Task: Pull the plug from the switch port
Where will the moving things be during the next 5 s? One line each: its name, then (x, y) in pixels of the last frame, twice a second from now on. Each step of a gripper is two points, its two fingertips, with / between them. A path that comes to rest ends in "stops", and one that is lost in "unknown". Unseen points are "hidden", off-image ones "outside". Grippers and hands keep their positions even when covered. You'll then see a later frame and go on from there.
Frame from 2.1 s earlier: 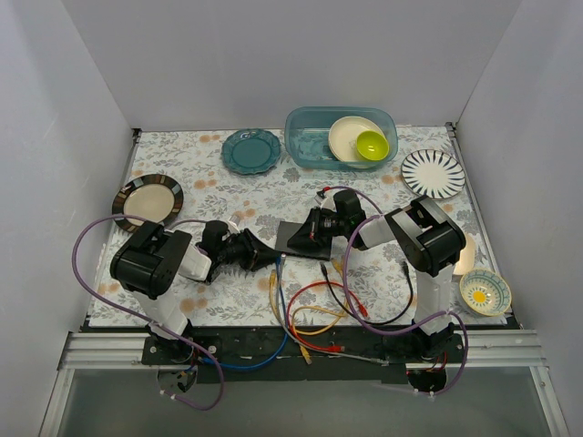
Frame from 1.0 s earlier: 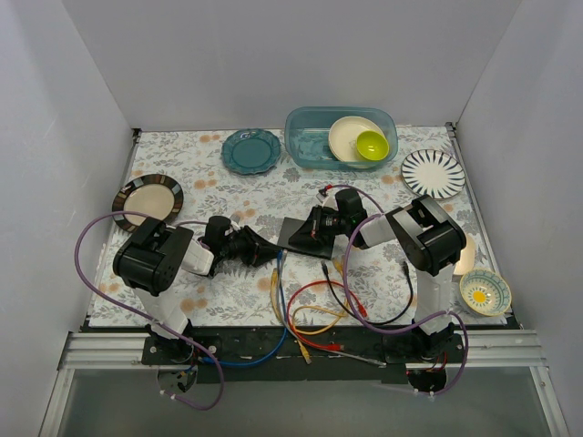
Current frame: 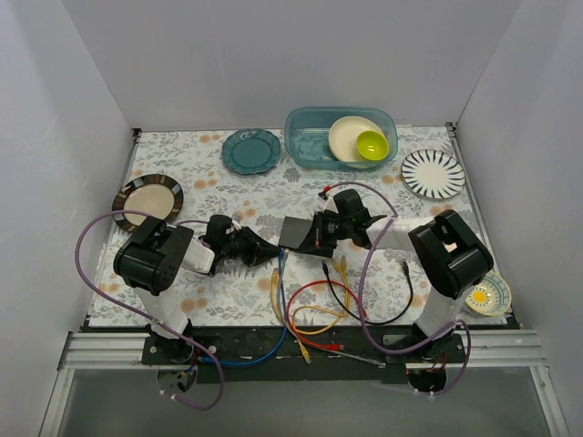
black network switch: (307, 238) (301, 236) (296, 237) (305, 220) (305, 214) (305, 213) (309, 231) (312, 239) stops
blue ethernet cable: (264, 326) (264, 328) (264, 330) (264, 312) (264, 307) (264, 307) (260, 314) stops
grey ethernet cable: (311, 326) (312, 327) (314, 329) (304, 318) (299, 313) (297, 312) (294, 318) stops
robot's left gripper: (279, 252)/(280, 250) (276, 256)/(278, 254) (272, 261)/(274, 259) (279, 238)/(281, 236) (278, 229)/(279, 227) (277, 230)/(278, 228) (277, 237)/(278, 235) (259, 243)/(277, 224) (256, 250)/(269, 232) (267, 247)/(273, 239) (272, 242)/(276, 237)
robot's right gripper: (298, 249)/(298, 249) (292, 260)/(292, 260) (296, 243)/(296, 243) (295, 213)/(295, 213) (301, 210)/(301, 210) (309, 190)/(309, 190) (319, 220)/(319, 220) (315, 206)/(321, 208) (292, 238)/(292, 238) (290, 232)/(290, 232) (293, 232)/(293, 232)

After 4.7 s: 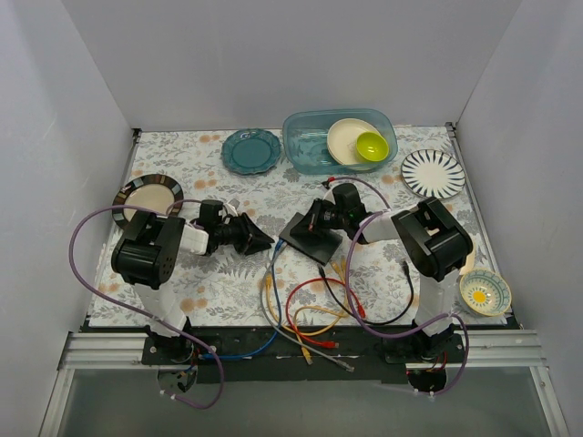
blue ethernet cable: (259, 318) (259, 318) (259, 318) (259, 318) (259, 318) (259, 319) (255, 327) (250, 327) (248, 319) stops
robot's left gripper: (271, 246)/(274, 241) (276, 240)/(280, 235) (279, 240)/(282, 235) (279, 243)/(283, 239) (280, 244)/(282, 241) (280, 244)/(281, 242) (273, 258)/(274, 257) (231, 251)/(235, 245) (253, 226)/(260, 220) (279, 253)/(285, 249) (281, 251)/(287, 246)

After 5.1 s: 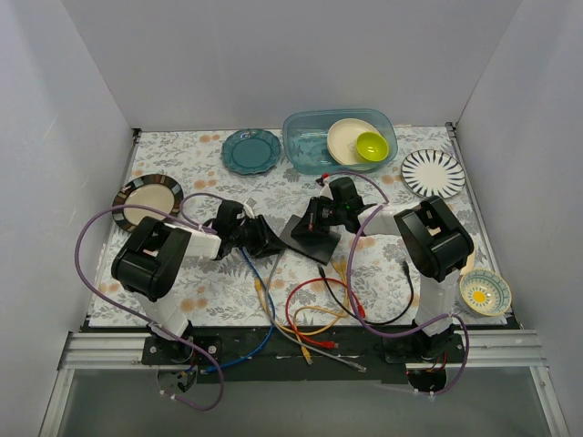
robot's left gripper: (282, 250)/(287, 246) (282, 250)/(285, 245) (282, 250)/(285, 246) (282, 250)/(284, 246) (277, 256)/(279, 253) (267, 263)/(269, 260) (273, 259)/(277, 254) (278, 254)/(281, 249) (279, 256)/(282, 251) stops

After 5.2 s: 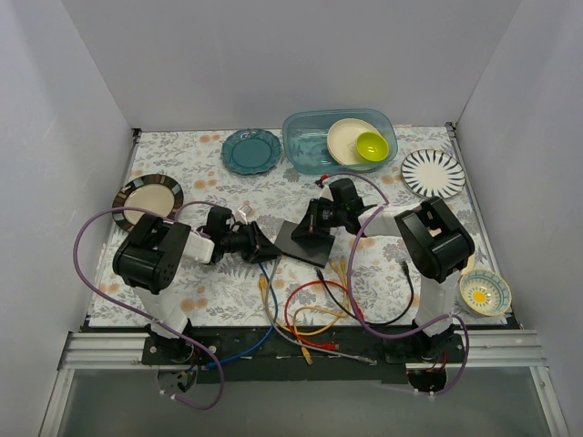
blue ethernet cable: (251, 328) (251, 328) (251, 328) (251, 328) (251, 328) (250, 329) (249, 322) (249, 320) (249, 320) (218, 325) (201, 328)
grey ethernet cable: (302, 326) (302, 326) (304, 327) (304, 328) (309, 338) (304, 337) (300, 329) (299, 327) (299, 327) (258, 345) (235, 355)
red ethernet cable: (319, 312) (319, 312) (319, 312) (319, 312) (319, 312) (319, 312) (319, 312) (319, 312) (319, 312) (268, 325) (240, 331)
black ethernet cable: (372, 300) (372, 300) (372, 300) (372, 300) (372, 300) (372, 300) (372, 300) (372, 300) (372, 300) (319, 300) (290, 300)
yellow ethernet cable: (308, 307) (308, 307) (308, 307) (308, 307) (308, 307) (308, 307) (308, 307) (308, 307) (308, 307) (258, 316) (230, 321)
yellow ethernet cable: (322, 311) (322, 311) (322, 311) (322, 311) (322, 311) (322, 311) (322, 311) (322, 311) (322, 311) (266, 325) (235, 332)
robot's left gripper: (279, 257)/(282, 254) (279, 259)/(281, 256) (279, 259)/(281, 257) (280, 260)/(282, 258) (274, 276)/(276, 274) (258, 266)/(260, 264) (234, 249)/(243, 241) (333, 259)/(343, 259) (362, 293)/(371, 294) (279, 305)/(285, 302) (229, 258)/(235, 252)
robot's right gripper: (293, 236)/(293, 236) (293, 236)/(293, 236) (295, 238)/(295, 238) (297, 268)/(297, 268) (287, 261)/(287, 261) (298, 248)/(298, 248) (329, 237)/(334, 237) (365, 234)/(368, 234) (381, 242)/(384, 243) (376, 251)/(379, 252) (367, 252)/(370, 252)

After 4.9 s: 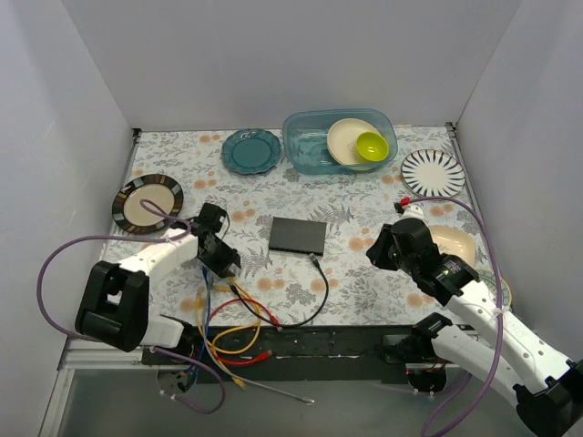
grey ethernet cable: (235, 355) (235, 355) (235, 355) (235, 355) (236, 353) (238, 336) (233, 328) (230, 326) stops
red ethernet cable: (240, 331) (240, 331) (240, 331) (240, 331) (240, 331) (240, 327) (231, 317) (226, 312) (226, 312) (224, 314) (221, 316)
black ethernet cable: (290, 300) (290, 300) (290, 300) (290, 300) (290, 300) (291, 299) (288, 274) (287, 272) (288, 283) (285, 284) (279, 286)
yellow ethernet cable: (230, 321) (230, 321) (230, 321) (230, 321) (230, 321) (230, 317) (225, 312) (222, 308) (220, 307) (218, 310) (212, 315)
yellow ethernet cable: (235, 332) (235, 332) (235, 332) (235, 332) (235, 332) (234, 328) (228, 319) (224, 315) (224, 315) (222, 316) (218, 318)
robot's left gripper: (233, 274)/(238, 267) (305, 293)/(308, 293) (268, 373)/(270, 373) (256, 394)/(258, 394) (257, 393)/(258, 394) (286, 360)/(287, 360) (264, 292)/(265, 291) (221, 270)/(222, 268) (227, 225)/(230, 221) (280, 283)/(283, 282) (215, 285)/(216, 284)

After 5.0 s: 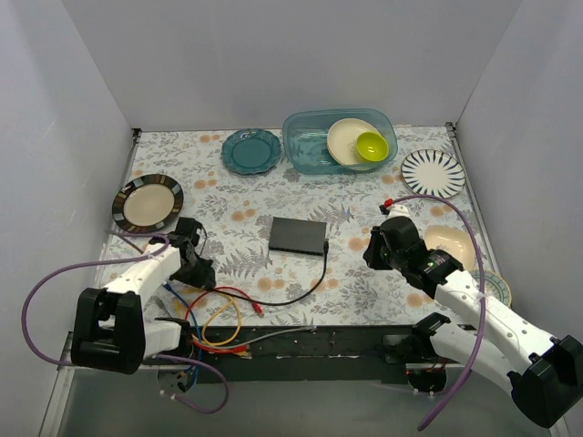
black ethernet cable: (279, 286) (293, 284) (294, 282) (296, 282) (292, 280) (276, 283) (229, 290) (201, 291) stops
robot's left gripper: (211, 286)/(212, 285) (193, 251)/(194, 249) (239, 256)/(240, 253) (246, 249)/(248, 247) (302, 255)/(312, 254) (322, 270)/(325, 271) (245, 241)/(247, 240) (194, 268)/(214, 241) (252, 223)/(255, 219) (269, 229)/(271, 227) (271, 254)/(273, 252)
robot's right gripper: (364, 255)/(367, 255) (352, 255)/(364, 255) (337, 261)/(352, 259) (340, 262)/(341, 262) (324, 237)/(324, 237) (319, 235)/(319, 235) (323, 231)/(335, 229) (325, 236)/(336, 234) (342, 238)/(342, 238) (334, 241)/(334, 241) (336, 249)/(336, 249)

